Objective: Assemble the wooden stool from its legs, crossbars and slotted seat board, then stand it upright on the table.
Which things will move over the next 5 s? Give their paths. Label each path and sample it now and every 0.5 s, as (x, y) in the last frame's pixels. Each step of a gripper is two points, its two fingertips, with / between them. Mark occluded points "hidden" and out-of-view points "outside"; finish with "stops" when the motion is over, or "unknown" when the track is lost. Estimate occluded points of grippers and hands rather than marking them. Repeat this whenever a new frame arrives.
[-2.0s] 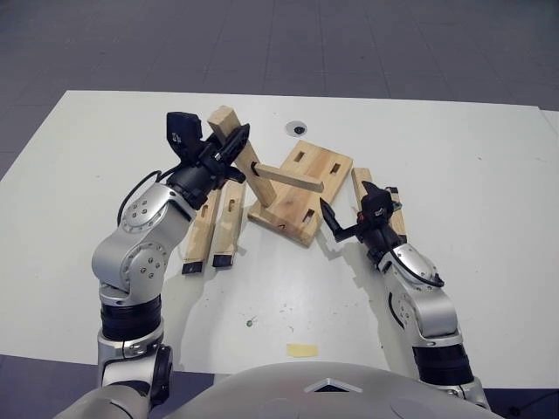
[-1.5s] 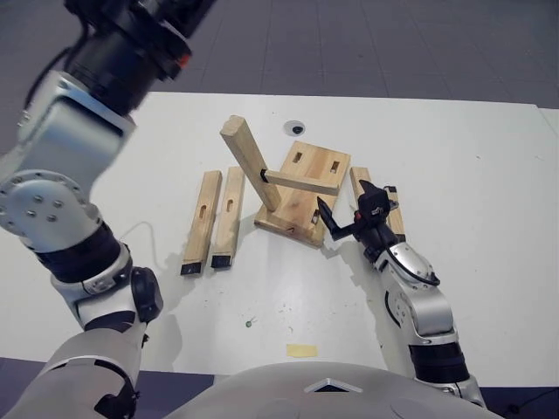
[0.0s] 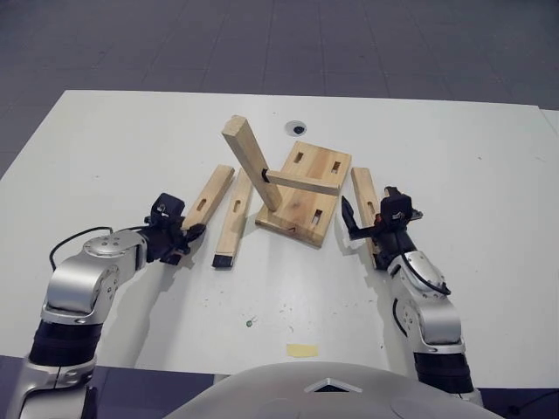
slotted wooden seat board: (305, 192) (305, 192) (314, 196) (317, 197) (317, 197) (317, 197) (317, 197) (315, 192) (312, 184) (310, 178) (310, 176)
long wooden leg: (256, 168) (259, 170) (280, 190) (286, 193) (286, 193) (286, 194) (286, 195) (289, 191) (294, 183) (299, 176) (299, 174)
short wooden crossbar: (301, 182) (306, 185) (332, 195) (338, 196) (338, 197) (338, 197) (338, 197) (339, 188) (341, 173) (342, 161) (342, 158)
long wooden leg: (198, 213) (242, 84) (303, 73) (319, 82) (341, 85) (392, 81) (443, 77) (445, 91) (416, 116) (391, 137) (383, 135)
left gripper: (205, 227)/(183, 220) (252, 110)/(226, 96) (304, 106)/(278, 84) (311, 122)/(288, 97) (307, 137)/(289, 109) (304, 166)/(292, 132) (301, 195)/(296, 155) (304, 196)/(297, 158) (312, 179)/(298, 147) (318, 165)/(299, 138) (318, 161)/(298, 134)
right gripper: (342, 196)/(387, 187) (384, 34)/(411, 40) (351, 0)/(375, 2) (350, 5)/(373, 6) (379, 12)/(402, 15) (443, 14)/(464, 18) (507, 15)/(526, 21) (498, 35)/(519, 42) (441, 68)/(464, 73) (393, 94)/(420, 98) (386, 93)/(413, 98)

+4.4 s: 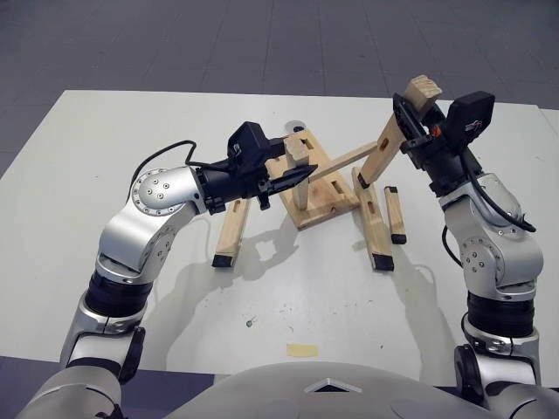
slotted wooden seat board: (310, 178) (310, 177) (309, 175) (309, 175) (307, 176) (307, 178) (307, 178) (307, 178) (305, 179) (302, 177) (299, 171)
long wooden leg: (299, 176) (299, 174) (299, 172) (298, 171) (296, 171) (295, 172) (296, 171) (297, 170) (295, 171) (292, 170) (288, 164)
short wooden crossbar: (342, 161) (342, 159) (339, 158) (340, 156) (338, 157) (335, 159) (336, 158) (336, 157) (334, 160) (331, 160) (328, 154)
long wooden leg: (392, 137) (385, 136) (375, 138) (378, 136) (374, 140) (369, 142) (369, 142) (369, 141) (367, 144) (365, 145) (361, 139)
left gripper: (318, 166)/(299, 139) (318, 162)/(298, 135) (318, 161)/(298, 134) (316, 159)/(296, 133) (314, 158)/(295, 133) (314, 160)/(294, 134) (315, 158)/(296, 133) (316, 157)/(297, 132) (313, 159)/(294, 134) (309, 158)/(291, 133) (305, 151)/(287, 126)
right gripper: (395, 94)/(421, 99) (388, 94)/(414, 98) (370, 99)/(399, 101) (383, 93)/(409, 96) (385, 99)/(407, 101) (375, 107)/(395, 106) (374, 107)/(394, 105) (374, 108)/(392, 104) (371, 112)/(391, 109) (368, 116)/(388, 113) (364, 118)/(382, 114)

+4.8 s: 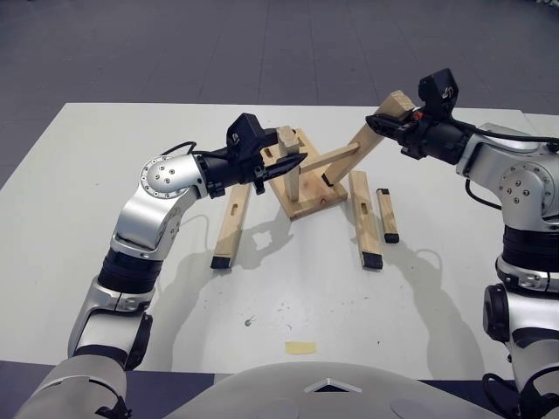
slotted wooden seat board: (300, 173) (298, 168) (296, 164) (295, 164) (295, 164) (300, 163) (307, 172) (314, 184) stops
long wooden leg: (290, 166) (285, 161) (281, 156) (281, 155) (282, 155) (280, 153) (312, 166) (352, 183) (352, 183) (352, 183) (360, 184)
short wooden crossbar: (329, 157) (325, 150) (321, 145) (321, 146) (321, 148) (321, 151) (345, 154) (375, 158) stops
long wooden leg: (362, 142) (360, 134) (358, 127) (359, 129) (359, 132) (360, 138) (374, 136) (391, 132) stops
left gripper: (307, 154)/(289, 128) (301, 146)/(285, 123) (294, 145)/(278, 122) (286, 117)/(258, 89) (287, 48)/(245, 26) (291, 64)/(248, 50) (320, 101)/(278, 75) (358, 148)/(317, 105) (247, 34)/(190, 22) (249, 53)/(195, 38) (247, 59)/(194, 44)
right gripper: (366, 118)/(384, 113) (361, 117)/(378, 114) (363, 91)/(384, 91) (383, 13)/(415, 18) (349, 11)/(395, 24) (371, 2)/(410, 21) (424, 0)/(478, 12) (483, 0)/(557, 0) (321, 132)/(364, 87) (347, 144)/(382, 111) (358, 169)/(380, 148)

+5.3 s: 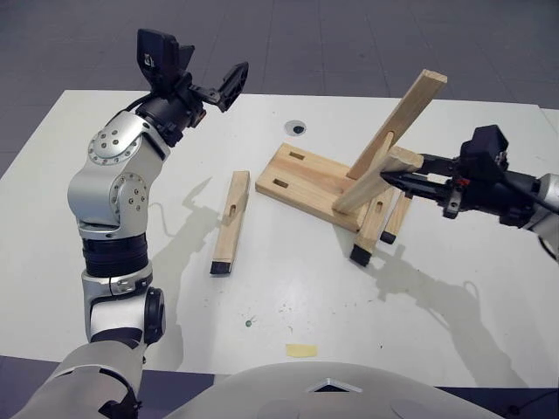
slotted wooden seat board: (319, 186) (307, 204) (301, 193) (300, 184) (317, 187) (325, 190) (327, 187) (328, 181) stops
long wooden leg: (372, 184) (383, 197) (377, 169) (376, 143) (389, 130) (397, 123) (392, 115) (381, 104) (378, 103) stops
short wooden crossbar: (380, 156) (370, 165) (358, 143) (350, 124) (358, 117) (362, 114) (357, 109) (346, 102) (343, 102) stops
long wooden leg: (393, 129) (370, 132) (349, 114) (331, 100) (330, 98) (329, 98) (322, 97) (311, 94) (308, 95) stops
left gripper: (247, 62)/(195, 46) (245, 75)/(195, 59) (251, 81)/(203, 65) (257, 87)/(209, 70) (255, 92)/(208, 78) (255, 104)/(208, 91) (255, 111)/(210, 99) (258, 113)/(212, 101) (246, 117)/(200, 108) (237, 121)/(190, 113) (239, 124)/(192, 115)
right gripper: (380, 174)/(398, 156) (400, 193)/(416, 165) (391, 144)/(425, 104) (386, 100)/(438, 53) (400, 76)/(463, 45) (411, 107)/(467, 99) (414, 118)/(466, 122) (415, 93)/(472, 97) (399, 168)/(454, 170) (386, 229)/(439, 231) (387, 236)/(432, 236)

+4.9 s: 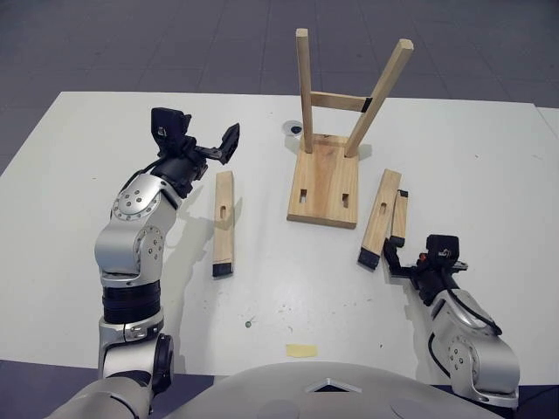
short wooden crossbar: (399, 218) (402, 218) (419, 213) (389, 128) (332, 93) (312, 103) (311, 93) (231, 124) (187, 172) (200, 187) (206, 189)
left gripper: (238, 123)/(191, 114) (241, 127)/(195, 118) (244, 128)/(197, 120) (283, 70)/(248, 76) (323, 35)/(293, 45) (324, 37)/(302, 41) (310, 25)/(294, 23) (225, 75)/(213, 71) (173, 137)/(163, 137) (182, 153)/(172, 153) (192, 157)/(182, 157)
right gripper: (386, 238)/(436, 238) (390, 227)/(417, 227) (410, 223)/(433, 223) (386, 153)/(409, 145) (333, 123)/(355, 106) (312, 130)/(332, 113) (312, 129)/(334, 112) (323, 149)/(360, 126) (330, 169)/(386, 140) (330, 173)/(388, 144) (327, 177)/(383, 146)

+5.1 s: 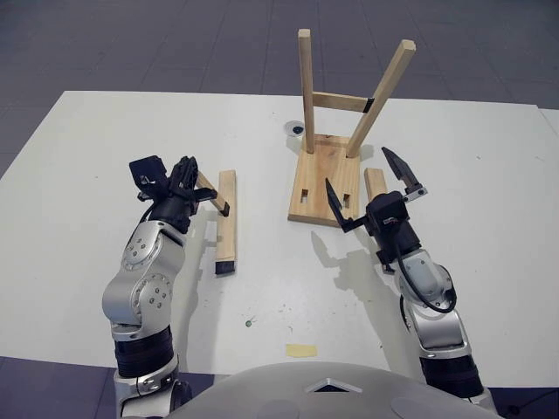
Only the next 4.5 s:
long wooden leg: (226, 222) (210, 221) stops
left gripper: (194, 157)/(184, 157) (191, 159)/(181, 159) (192, 167)/(182, 167) (197, 159)/(179, 157) (201, 129)/(162, 125) (211, 119)/(164, 116) (216, 106)/(163, 105) (193, 63)/(131, 61) (192, 90)/(139, 89) (198, 169)/(157, 159)
right gripper: (326, 178)/(382, 147) (330, 171)/(388, 140) (336, 166)/(396, 134) (338, 162)/(398, 131) (329, 167)/(387, 136) (327, 167)/(383, 136) (326, 166)/(383, 135) (327, 164)/(384, 135) (324, 167)/(381, 140) (322, 176)/(379, 152)

